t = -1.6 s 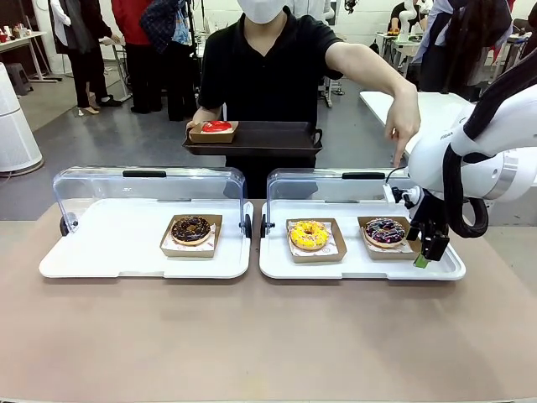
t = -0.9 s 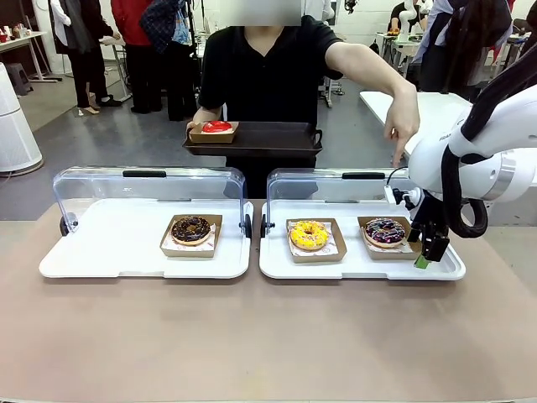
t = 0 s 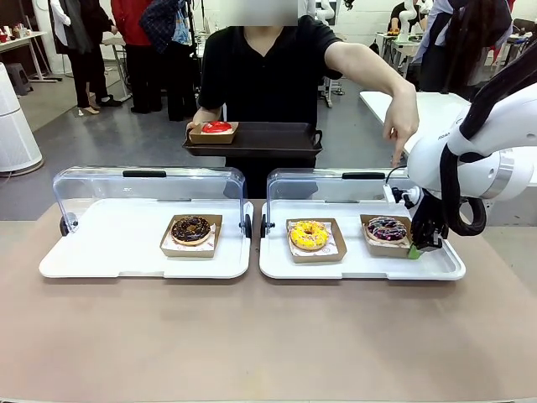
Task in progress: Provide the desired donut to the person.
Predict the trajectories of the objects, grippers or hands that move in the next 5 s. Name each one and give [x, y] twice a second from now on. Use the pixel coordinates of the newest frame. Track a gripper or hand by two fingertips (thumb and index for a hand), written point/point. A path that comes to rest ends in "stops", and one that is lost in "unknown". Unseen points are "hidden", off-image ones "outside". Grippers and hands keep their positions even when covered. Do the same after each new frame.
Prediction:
boxed chocolate donut with pink and white sprinkles: [388, 235] [398, 237] [407, 240] [418, 195] [430, 138] [416, 123] [412, 120] [413, 119] [413, 119] [399, 114] [337, 99]
dark serving tray: [253, 139] [253, 139] [254, 139] [257, 140] [261, 141] [260, 139] [258, 144] [257, 152] stops
boxed red glazed donut: [214, 133] [214, 133] [215, 133] [217, 133] [220, 133] [216, 131] [209, 135] [204, 142] stops
human hand on the left: [188, 128]/[190, 139] [188, 128]/[190, 139] [189, 128]/[190, 139] [191, 128]/[192, 139] [194, 128]/[194, 139] [189, 125]/[189, 137] [178, 129]/[180, 142] [170, 135]/[173, 149] stops
human hand on the right: [386, 139]/[394, 166] [387, 121]/[394, 138] [388, 104]/[394, 110] [360, 112]/[364, 122] [325, 127]/[326, 144] [326, 126]/[328, 144] [331, 128]/[334, 148] [335, 134]/[340, 156] stops
robot's right gripper: [411, 256]/[411, 258] [410, 254]/[410, 255] [431, 254]/[431, 255] [465, 225]/[465, 226] [460, 152]/[460, 153] [435, 133]/[435, 134] [438, 130]/[438, 130] [438, 130]/[438, 131] [438, 130]/[438, 131] [431, 125]/[431, 125] [353, 107]/[353, 108]

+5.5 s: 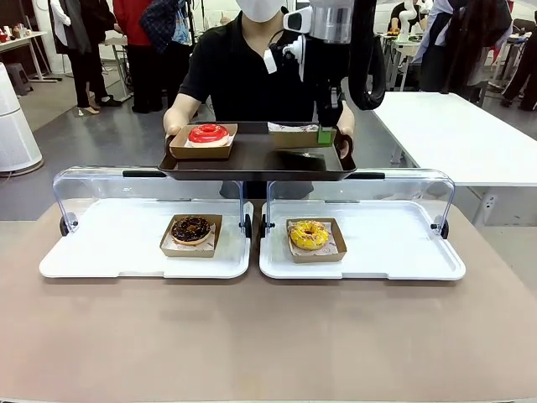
boxed chocolate donut with pink and white sprinkles: [302, 136] [296, 141] [295, 145] [294, 148] [293, 147] [291, 146] [289, 146] [291, 141] [309, 131] [341, 121] [370, 112]
dark serving tray: [258, 151] [257, 150] [256, 151] [256, 151] [256, 150] [254, 150] [252, 149] [255, 144] [278, 135] [316, 128] [353, 121]
boxed red glazed donut: [204, 141] [204, 140] [204, 141] [203, 141] [202, 140] [200, 140] [199, 139] [204, 135] [230, 127] [273, 125] [320, 122]
human hand on the left: [169, 133]/[171, 148] [169, 132]/[171, 147] [169, 133]/[171, 147] [168, 133]/[170, 148] [167, 133]/[169, 147] [165, 132]/[167, 147] [164, 132]/[165, 146] [172, 127]/[170, 142] [199, 122]/[201, 140] [244, 122]/[250, 138] [297, 121]/[304, 135]
human hand on the right: [337, 133]/[342, 155] [336, 132]/[340, 154] [335, 133]/[339, 154] [335, 133]/[339, 155] [334, 133]/[338, 154] [332, 132]/[335, 153] [330, 131]/[333, 152] [329, 128]/[333, 148] [340, 120]/[346, 138] [358, 111]/[364, 125] [364, 103]/[373, 111]
robot's right gripper: [323, 142]/[323, 143] [316, 148]/[316, 149] [313, 143]/[316, 153] [311, 140]/[316, 155] [313, 136]/[320, 156] [366, 136]/[379, 155] [457, 158]/[476, 181] [461, 161]/[479, 184] [461, 161]/[479, 184] [461, 161]/[479, 184] [457, 165]/[480, 187]

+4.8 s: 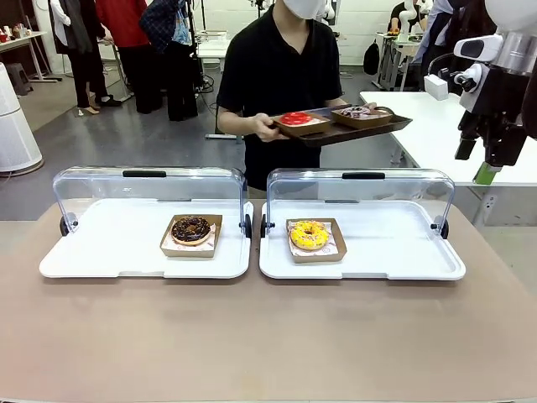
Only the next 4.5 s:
boxed chocolate donut with pink and white sprinkles: [362, 116] [383, 107] [395, 103] [414, 112] [432, 123] [442, 129] [447, 130] [452, 131] stops
dark serving tray: [340, 124] [373, 116] [394, 114] [420, 123] [441, 134] [450, 140] [454, 141] [459, 142] stops
boxed red glazed donut: [300, 123] [349, 121] [391, 120] [425, 130] [447, 143] [456, 149] [461, 150] [465, 151] stops
human hand on the left: [273, 123]/[281, 136] [332, 119]/[339, 133] [388, 120]/[392, 133] [430, 130]/[434, 142] [454, 143]/[465, 158] [462, 148]/[476, 167] [467, 148]/[480, 168] [471, 148]/[484, 169] stops
human hand on the right: [368, 106]/[375, 117] [357, 98]/[369, 103] [375, 92]/[383, 95] [391, 100]/[391, 106] [409, 113]/[407, 114] [420, 120]/[418, 117] [424, 121]/[423, 118] [428, 123]/[428, 119] stops
robot's right gripper: [461, 161]/[479, 184] [463, 165]/[501, 188] [518, 141]/outside [529, 145]/outside [531, 144]/outside stops

